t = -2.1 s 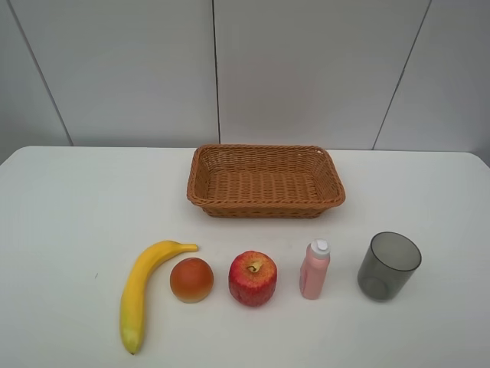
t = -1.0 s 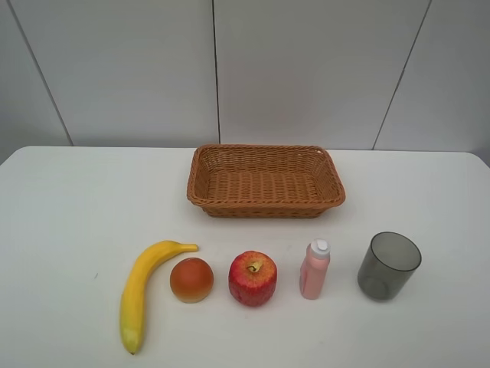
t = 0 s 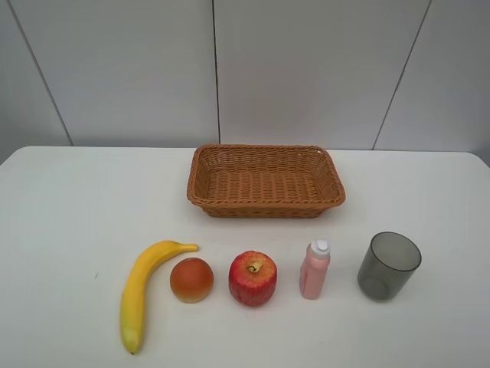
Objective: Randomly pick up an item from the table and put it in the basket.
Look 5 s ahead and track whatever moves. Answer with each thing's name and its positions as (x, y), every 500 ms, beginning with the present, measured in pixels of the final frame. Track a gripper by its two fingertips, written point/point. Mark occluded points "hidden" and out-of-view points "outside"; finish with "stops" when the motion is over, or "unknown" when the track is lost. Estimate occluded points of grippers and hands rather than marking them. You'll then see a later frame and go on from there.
black robot gripper: outside outside outside (86, 146)/(72, 144) (191, 173)/(177, 166) (212, 233)/(195, 221) (207, 259)/(190, 243) (207, 274)/(189, 255) (206, 287)/(188, 264) (206, 299)/(186, 268) (203, 299)/(184, 269)

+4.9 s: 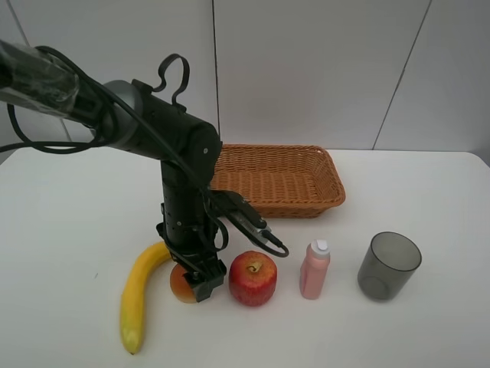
orange-red peach: (191, 280) (191, 281) (189, 282) (196, 245) (215, 183) (237, 142) (246, 141) (247, 159) (247, 167) (247, 169) (247, 174)
black robot gripper: (204, 299)/(184, 268) (197, 297)/(184, 270) (196, 297)/(183, 270) (202, 260)/(190, 233) (222, 197)/(207, 172) (245, 157)/(230, 137) (253, 156)/(240, 139) (253, 173)/(240, 156) (252, 182)/(240, 164) (254, 184)/(237, 164) (256, 185)/(235, 163)

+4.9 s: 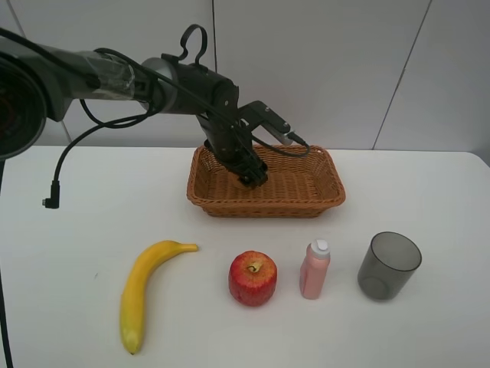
black robot gripper: (256, 185)/(235, 163) (256, 185)/(235, 163) (256, 179)/(236, 159) (259, 177)/(238, 157) (261, 155)/(240, 137) (240, 141)/(216, 124) (180, 165)/(154, 153) (130, 217)/(100, 204) (67, 235)/(32, 222) outside outside

